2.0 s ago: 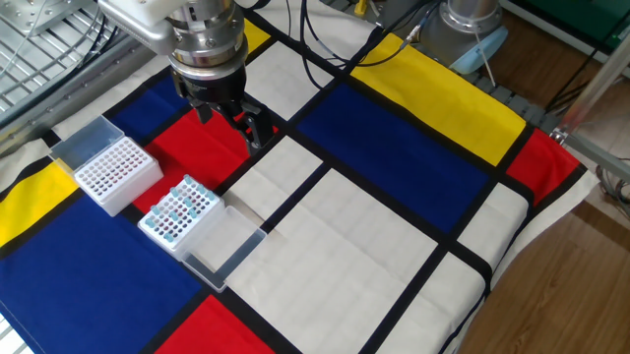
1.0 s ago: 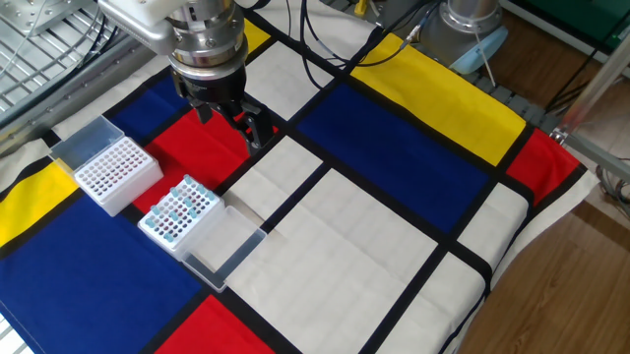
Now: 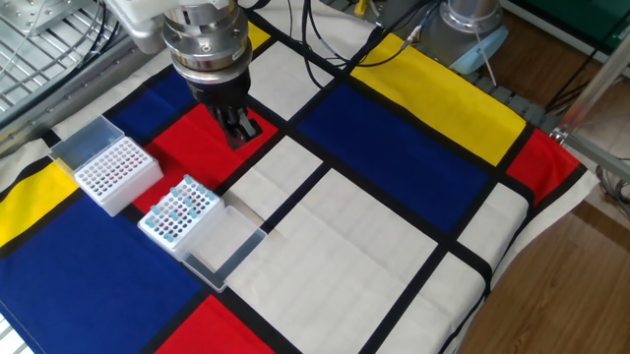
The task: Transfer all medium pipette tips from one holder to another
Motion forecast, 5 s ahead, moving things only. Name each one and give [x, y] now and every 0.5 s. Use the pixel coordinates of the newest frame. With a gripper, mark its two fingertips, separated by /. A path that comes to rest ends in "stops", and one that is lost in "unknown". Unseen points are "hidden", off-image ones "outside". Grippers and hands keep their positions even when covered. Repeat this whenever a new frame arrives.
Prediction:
black robot gripper: [231, 146]/[236, 148] [229, 147]/[234, 149] [219, 155]/[224, 158] [210, 158]/[216, 162] [197, 151]/[207, 158] [198, 152]/[202, 155] [195, 149]/[200, 152] [199, 147]/[204, 150] [203, 147]/[208, 150] [206, 148]/[211, 151] [208, 149]/[213, 152]

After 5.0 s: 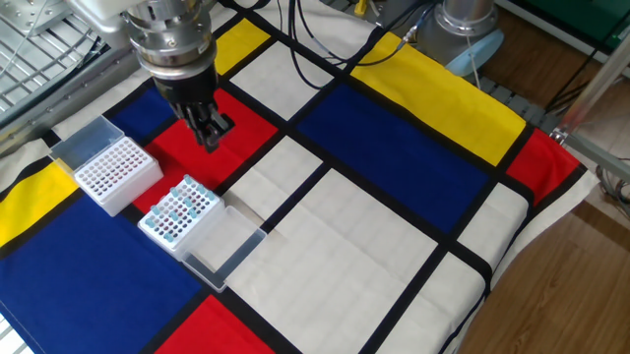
black robot gripper: [208, 149]/[213, 152] [198, 172]/[203, 175] [188, 180]/[193, 183] [183, 177]/[188, 179] [178, 173]/[183, 176] [166, 170]/[171, 173] [165, 172]/[170, 175] [171, 177]/[176, 180] [177, 180]/[182, 183] [183, 183]/[188, 186] [185, 183]/[190, 186]

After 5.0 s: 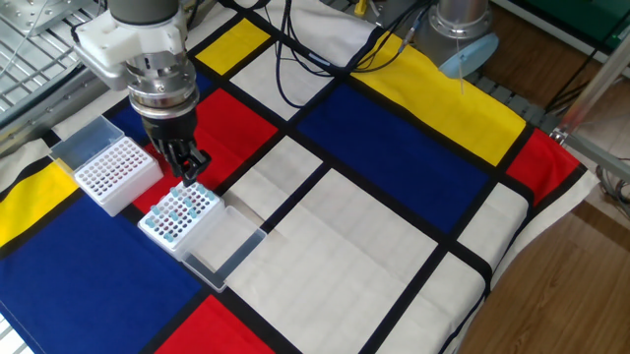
black robot gripper: [185, 183]/[190, 186] [185, 182]/[190, 184] [185, 181]/[190, 183] [185, 178]/[190, 179] [187, 174]/[192, 175] [188, 171]/[193, 173] [189, 169]/[194, 171] stops

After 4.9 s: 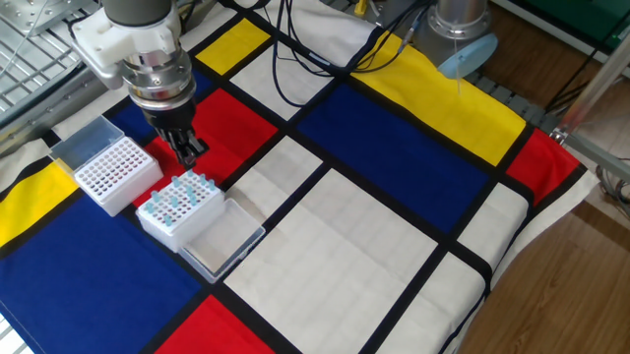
white tip holder with clear lid: [200, 225] [197, 232] [194, 238] stops
black robot gripper: [186, 167]/[191, 169] [181, 165]/[186, 167] [176, 162]/[181, 164] [181, 167]/[186, 169] [183, 171]/[188, 174] [179, 180]/[184, 183] [179, 184]/[183, 187] [179, 187]/[184, 189] [181, 186]/[186, 188] stops

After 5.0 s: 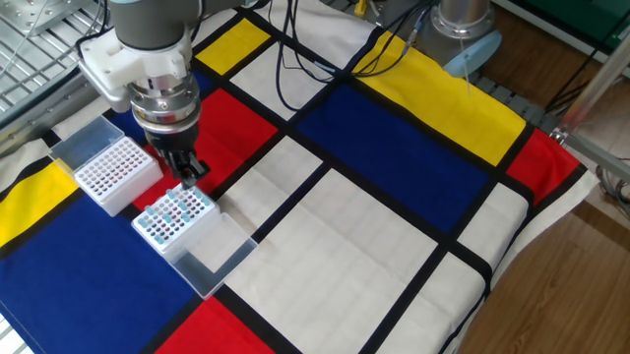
blue pipette tip: [187, 184] [187, 184] [188, 185] [189, 184] [187, 183] [179, 181] [172, 181] [161, 178] [150, 163] [139, 148] [136, 143]
black robot gripper: [185, 185]/[190, 187] [186, 184]/[191, 186] [186, 183]/[191, 185] [185, 182]/[190, 184] [183, 180]/[188, 182] [174, 176]/[179, 178] [167, 175]/[172, 177] [156, 170]/[161, 172] [145, 155]/[150, 157] [134, 141]/[139, 143] [131, 135]/[136, 137]

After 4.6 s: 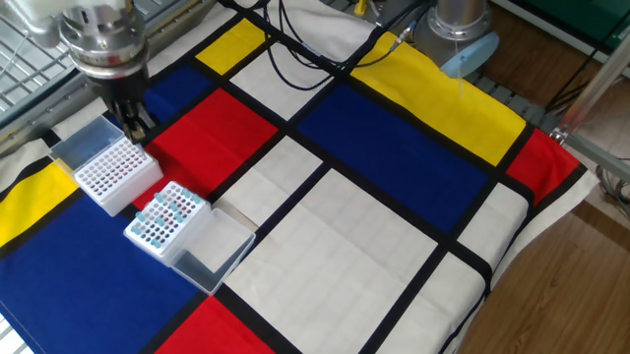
blue pipette tip: [139, 148] [136, 141] [133, 134] [131, 133] [128, 131] [121, 126] [114, 119] [111, 124] [108, 129] [106, 136] [107, 136]
black robot gripper: [134, 141]/[139, 143] [130, 133]/[135, 135] [127, 125]/[132, 127] [125, 124]/[130, 126] [122, 121]/[127, 123] [115, 116]/[120, 118] [108, 110]/[113, 112] [105, 115]/[110, 117] [102, 120]/[107, 122] [100, 127]/[105, 129] [101, 127]/[106, 129]

